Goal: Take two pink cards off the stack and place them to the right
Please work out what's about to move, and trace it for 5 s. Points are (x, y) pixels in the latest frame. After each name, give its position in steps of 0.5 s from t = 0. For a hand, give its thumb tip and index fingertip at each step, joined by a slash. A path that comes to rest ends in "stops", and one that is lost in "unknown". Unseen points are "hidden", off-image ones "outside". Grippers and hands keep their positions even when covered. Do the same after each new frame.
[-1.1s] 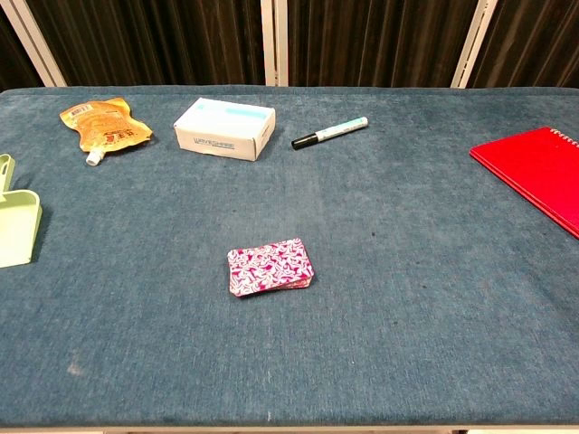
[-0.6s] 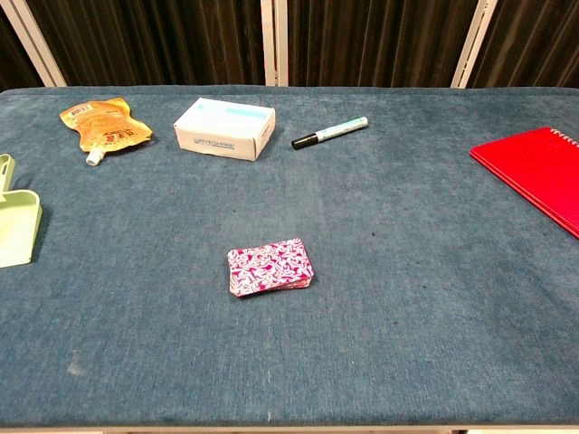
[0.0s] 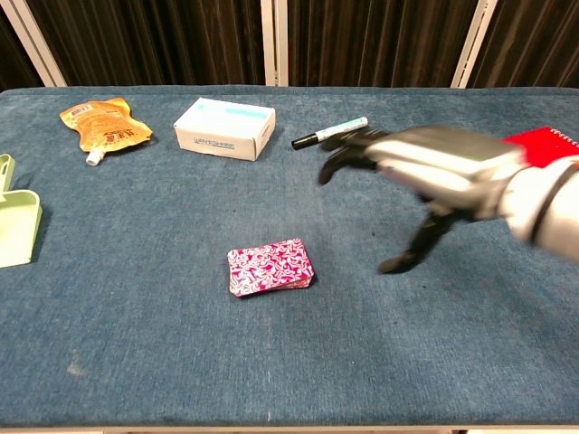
pink patterned card: (270, 267) (270, 267) (267, 262) (265, 258) (293, 222) (391, 177) (396, 197) (396, 197) hidden (396, 197) (396, 197)
five-fingered robot hand: (381, 269)/(322, 182) (293, 297)/(258, 233) (283, 285)/(257, 238) (278, 279)/(257, 237) (310, 244)/(287, 199) (400, 195)/(386, 159) (411, 209)/(387, 163) (359, 236)/(327, 182) (290, 279)/(255, 229) (280, 280)/(254, 239) (286, 275)/(261, 232)

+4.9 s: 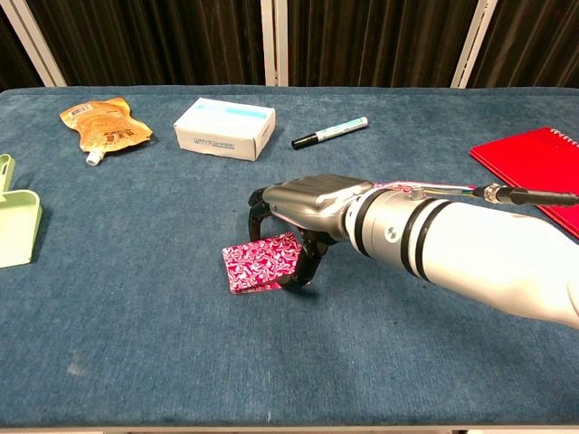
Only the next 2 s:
pink patterned card: (263, 260) (295, 226) (409, 218) (421, 238) (420, 241)
five-fingered robot hand: (280, 281)/(255, 240) (312, 249)/(287, 203) (423, 240)/(400, 197) (439, 257)/(406, 220) (543, 175)/(507, 105)

